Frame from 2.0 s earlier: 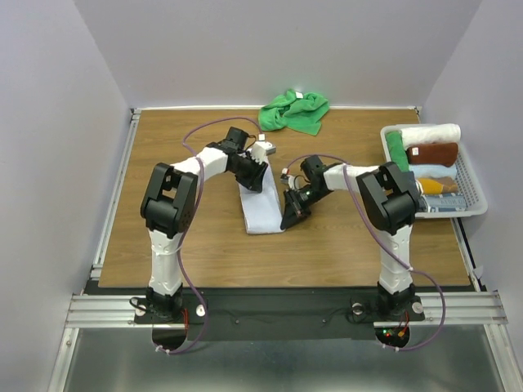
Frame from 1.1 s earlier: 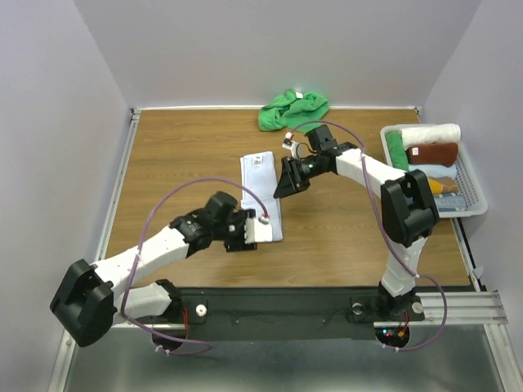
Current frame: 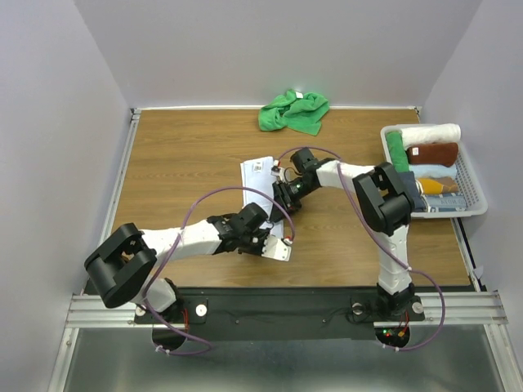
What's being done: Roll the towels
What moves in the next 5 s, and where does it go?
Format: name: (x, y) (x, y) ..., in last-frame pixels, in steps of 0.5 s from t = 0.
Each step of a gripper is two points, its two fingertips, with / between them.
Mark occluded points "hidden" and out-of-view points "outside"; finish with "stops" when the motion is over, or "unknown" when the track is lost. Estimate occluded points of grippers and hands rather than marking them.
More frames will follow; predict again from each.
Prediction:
pale blue towel: (261, 202) (268, 214) (269, 207) (272, 197) (274, 192) (275, 188) (275, 186) (275, 184) (275, 183) (275, 184) (276, 193)
robot's left gripper: (259, 244)/(259, 244) (268, 250)/(268, 251) (262, 226)/(262, 226) (267, 214)/(267, 214) (269, 212)/(269, 212) (272, 204)/(272, 204) (272, 199)/(272, 200) (259, 191)/(260, 206) (267, 203)/(265, 218) (269, 202)/(266, 215) (271, 212)/(271, 214)
robot's right gripper: (270, 220)/(273, 221) (269, 206)/(272, 205) (271, 220)/(275, 220) (275, 196)/(283, 196) (279, 198)/(290, 199) (279, 200)/(289, 201) (285, 206)/(289, 206) (286, 207)/(288, 207) (284, 203)/(286, 204) (284, 204)/(286, 205) (283, 199)/(291, 203)

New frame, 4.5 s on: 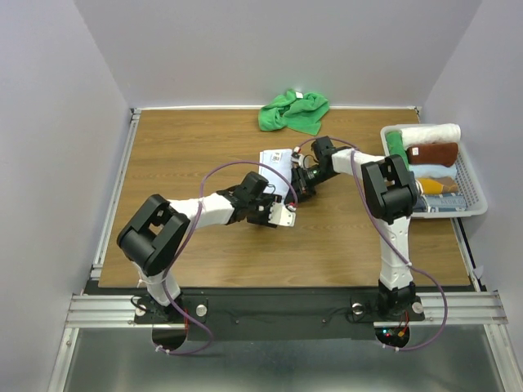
pale blue towel: (275, 183) (276, 192) (277, 202) (278, 210) (275, 212) (271, 213) (265, 215) (261, 216) stops
robot's left gripper: (269, 202)/(266, 216) (271, 211)/(271, 213) (274, 238)/(273, 240) (275, 239)/(275, 240) (273, 241)/(273, 241) (266, 239)/(267, 239) (246, 225)/(247, 229) (209, 184)/(215, 196) (246, 224)/(243, 252) (256, 224)/(252, 244) (258, 235)/(257, 243)
robot's right gripper: (284, 204)/(286, 205) (283, 200)/(290, 204) (319, 173)/(333, 169) (314, 217)/(322, 200) (287, 246)/(290, 227) (274, 239)/(274, 235) (263, 242)/(263, 239) (263, 241)/(264, 240) (261, 239)/(261, 239) (261, 239)/(262, 239) (263, 232)/(265, 233)

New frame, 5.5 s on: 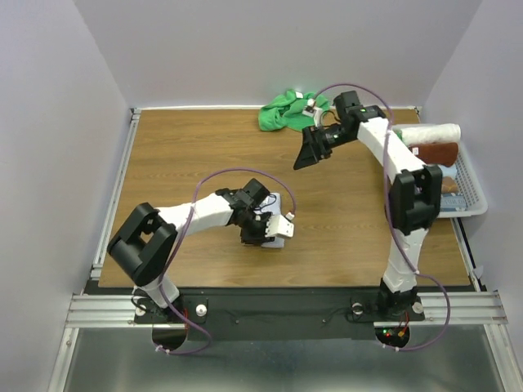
pale blue towel: (265, 220) (263, 222) (261, 222) (255, 223) (255, 224) (255, 226) (256, 228) (256, 231) stops
robot's left gripper: (262, 239)/(260, 245) (262, 237)/(262, 241) (260, 236)/(260, 238) (253, 233)/(254, 236) (230, 202)/(233, 212) (225, 200)/(231, 225) (248, 224)/(246, 251) (255, 236)/(253, 244) (257, 241)/(255, 249) (257, 239)/(257, 244) (257, 237)/(257, 240)
robot's right gripper: (293, 169)/(301, 165) (296, 209)/(303, 196) (271, 243)/(274, 221) (261, 236)/(261, 233) (260, 241)/(260, 237) (258, 236)/(258, 234) (258, 240)/(259, 239) (261, 242)/(261, 241) (273, 187)/(277, 181) (290, 192)/(295, 177) (269, 245)/(271, 222)

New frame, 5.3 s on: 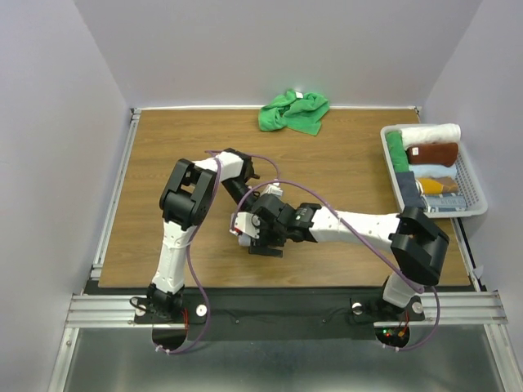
pale blue towel: (258, 232) (254, 233) (255, 240) (256, 244) (256, 245) (256, 242) (258, 237) (258, 233) stops
robot's left gripper: (256, 236)/(257, 239) (255, 234)/(256, 239) (227, 199)/(231, 214) (229, 202)/(232, 230) (254, 230)/(250, 256) (254, 241)/(253, 250) (254, 237)/(253, 245) (255, 231)/(256, 235) (255, 231)/(256, 233) stops
robot's right gripper: (266, 249)/(268, 225) (264, 238)/(264, 237) (264, 249)/(264, 246) (264, 250)/(264, 248) (265, 250)/(265, 249) (265, 248)/(267, 244) (291, 197)/(300, 182) (297, 217)/(304, 197) (268, 246)/(271, 220) (262, 241)/(263, 220) (261, 237)/(260, 226)

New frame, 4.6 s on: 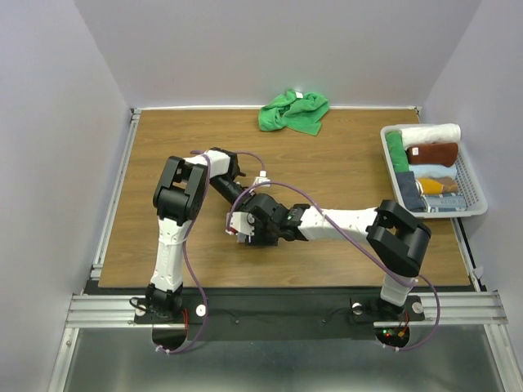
pale blue towel: (256, 233) (253, 233) (281, 219) (357, 164) (429, 169) (445, 177) stops
robot's left gripper: (254, 231)/(254, 232) (250, 228)/(251, 231) (221, 192)/(227, 202) (229, 169)/(236, 186) (237, 172)/(243, 188) (237, 174)/(243, 189) (237, 176)/(243, 191) (236, 178)/(243, 193) (236, 178)/(243, 193) (236, 178)/(243, 193) (238, 174)/(245, 188)
robot's right gripper: (262, 239)/(262, 222) (261, 237)/(261, 227) (278, 232)/(282, 225) (350, 158)/(358, 159) (441, 173)/(446, 181) (443, 177)/(446, 185) (442, 176)/(444, 185) (437, 166)/(440, 187) (435, 159)/(439, 186) (419, 154)/(429, 180) (335, 129)/(358, 136)

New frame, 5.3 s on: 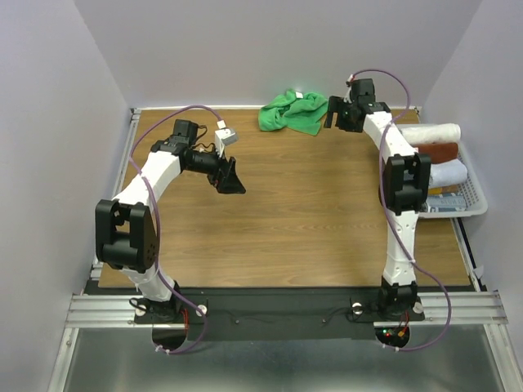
green towel with white tag: (293, 113) (293, 113) (293, 113) (287, 124) (311, 164) (327, 185) (328, 187) (328, 187) (327, 187) (315, 186) (302, 186)
robot's left gripper: (238, 177)/(246, 190) (237, 176)/(246, 189) (232, 174)/(241, 185) (218, 162)/(230, 175) (205, 162)/(221, 178) (234, 148)/(244, 163) (289, 152)/(299, 168) (297, 151)/(310, 162) (271, 157)/(284, 167) (240, 159)/(240, 159) (226, 182)/(226, 182)
robot's right gripper: (325, 125)/(345, 128) (312, 129)/(330, 133) (309, 125)/(314, 127) (307, 150)/(307, 150) (349, 160)/(349, 160) (371, 210)/(371, 210) (366, 219)/(366, 219) (366, 215)/(366, 215) (366, 215)/(366, 215) (372, 191)/(372, 191) (371, 180)/(371, 180)

